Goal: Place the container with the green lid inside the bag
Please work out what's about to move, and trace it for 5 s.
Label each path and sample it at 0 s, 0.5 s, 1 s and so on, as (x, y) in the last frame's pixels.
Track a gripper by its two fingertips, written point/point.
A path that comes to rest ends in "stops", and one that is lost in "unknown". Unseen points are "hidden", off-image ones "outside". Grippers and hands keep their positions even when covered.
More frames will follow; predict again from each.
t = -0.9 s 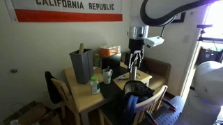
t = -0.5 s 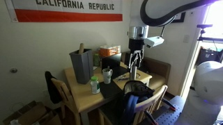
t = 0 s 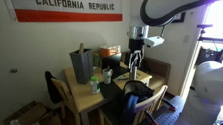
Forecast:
gripper: (137, 67)/(129, 72) (137, 67)/(129, 72) (137, 67)/(129, 72) (134, 65)/(126, 70) (119, 65)/(111, 69) (103, 69)/(96, 73) (103, 69)/(96, 73) (106, 71)/(99, 75) (103, 72)/(97, 77) (100, 76)/(95, 81) (96, 77)/(91, 81)

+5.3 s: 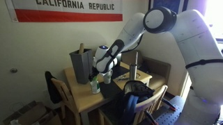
white bottle with green lid: (95, 85) (96, 84) (97, 82) (108, 81) (121, 80) (131, 80) (135, 82) (135, 86) (135, 90) (133, 92) (132, 91)
gripper: (95, 78)/(91, 81) (94, 77)/(91, 81) (96, 75)/(92, 78) (104, 71)/(100, 74) (120, 73)/(115, 75) (131, 71)/(126, 73) (135, 74)/(130, 77) (135, 79)/(129, 82) (135, 84)/(130, 87) (136, 85)/(129, 89) (134, 85)/(126, 89)

